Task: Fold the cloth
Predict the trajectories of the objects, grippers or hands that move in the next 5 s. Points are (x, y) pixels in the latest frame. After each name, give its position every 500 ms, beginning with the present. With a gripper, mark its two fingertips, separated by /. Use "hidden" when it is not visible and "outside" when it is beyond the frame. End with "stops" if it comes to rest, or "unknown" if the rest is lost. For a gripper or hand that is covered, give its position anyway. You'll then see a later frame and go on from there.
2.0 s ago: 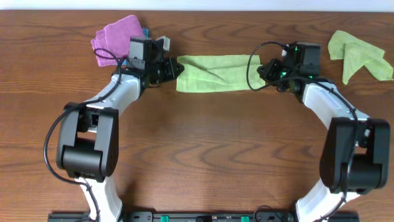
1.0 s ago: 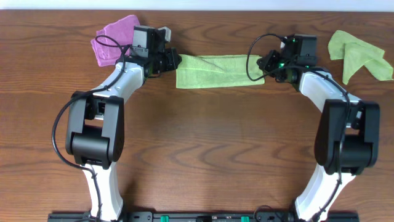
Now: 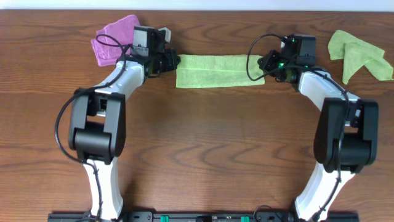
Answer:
robot's left gripper: (181, 60)/(182, 60) (183, 60)/(183, 60) (185, 64)/(185, 64) (182, 64)/(187, 63) (185, 54)/(186, 54) (186, 67)/(186, 67) (192, 59)/(192, 59) (190, 61)/(190, 62) (190, 68)/(190, 68) stops
robot's right gripper: (259, 60)/(259, 60) (259, 63)/(259, 63) (262, 62)/(262, 62) (257, 54)/(270, 65) (266, 59)/(266, 59) (283, 75)/(283, 75) (282, 76)/(282, 76) (283, 75)/(283, 75) (278, 68)/(295, 73) (263, 73)/(279, 82) (258, 72)/(271, 81)

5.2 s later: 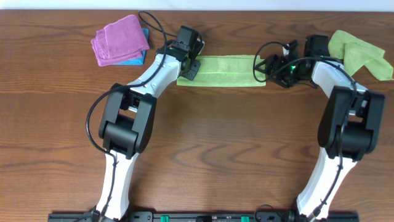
light green cloth: (221, 71) (221, 71) (219, 72) (217, 70) (214, 69) (211, 68) (206, 68) (203, 68) (200, 68) (199, 68) (195, 67)
robot's left gripper: (190, 68)/(190, 68) (190, 68)/(190, 68) (190, 68)/(190, 68) (190, 68)/(190, 68) (190, 69)/(190, 69) (190, 71)/(190, 71) (190, 70)/(190, 71) (190, 70)/(190, 70) (183, 65)/(183, 65) (177, 37)/(177, 38) (135, 32)/(135, 32)
robot's right gripper: (256, 68)/(267, 77) (252, 68)/(261, 76) (253, 75)/(254, 75) (254, 73)/(254, 73) (241, 59)/(241, 59) (232, 56)/(232, 56) (213, 65)/(213, 65) (204, 70)/(204, 70) (204, 68)/(204, 68) (202, 64)/(202, 64) (191, 62)/(191, 62)

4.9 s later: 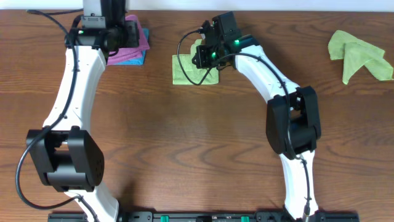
light green cloth: (196, 67) (195, 67) (196, 68) (196, 68) (196, 68) (196, 68) (197, 68) (199, 67) (202, 68) (206, 68) (197, 63)
robot's left gripper: (135, 32)/(135, 32) (138, 32)/(138, 32) (140, 40)/(141, 40) (153, 67)/(175, 67) (165, 69)/(186, 71) (170, 74)/(190, 72) (172, 76)/(191, 71) (179, 75)/(196, 67) (190, 80)/(194, 78) (193, 79)/(193, 79) (191, 66)/(191, 66)
robot's right gripper: (193, 62)/(193, 62) (177, 66)/(197, 65) (182, 63)/(205, 64) (246, 47)/(278, 44) (303, 46)/(342, 46) (301, 56)/(339, 55) (301, 56)/(339, 55) (301, 55)/(339, 54) (306, 58)/(345, 58) (353, 95)/outside (350, 167)/outside

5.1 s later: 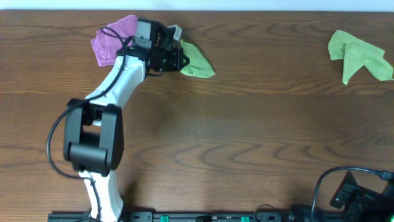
light green cloth: (195, 61) (171, 33) (138, 29) (132, 28) (127, 30) (121, 30) (117, 30) stops
robot's left gripper: (189, 60)/(189, 60) (167, 32)/(168, 32) (135, 27)/(135, 27) (127, 29)/(127, 29) (114, 39)/(115, 39) (100, 38)/(104, 38) (75, 35)/(102, 38) (33, 15)/(71, 9) (65, 30)/(98, 26) (107, 26)/(131, 26) outside/(112, 5)
robot's right gripper: (348, 171)/outside (341, 169)/(388, 189) (344, 170)/(393, 190) (347, 166)/outside (349, 161)/outside (351, 158)/outside (350, 157)/outside (377, 156)/outside stops

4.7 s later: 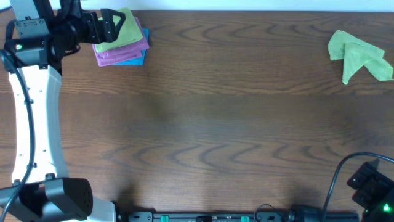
robot's left gripper: (96, 13)/(123, 16) outside (42, 53)/(85, 49) (67, 113)/(101, 105) (70, 126)/(100, 114) (81, 126)/(113, 120) (86, 129)/(115, 122) (86, 130)/(114, 122) (97, 127)/(125, 123) stops
robot's right gripper: (377, 158)/outside (377, 158)/outside (377, 158)/outside (377, 159)/outside (377, 158)/outside (377, 158)/outside (377, 158)/outside (377, 159)/outside (377, 158)/outside (377, 158)/outside (356, 149)/outside

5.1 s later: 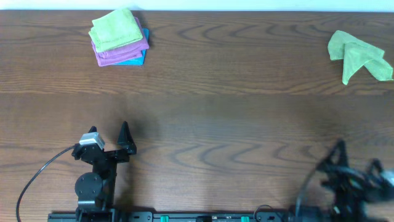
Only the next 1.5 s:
robot's right gripper: (337, 137)/(370, 155) (304, 128)/(328, 143) (297, 132)/(331, 140) (297, 133)/(331, 140)

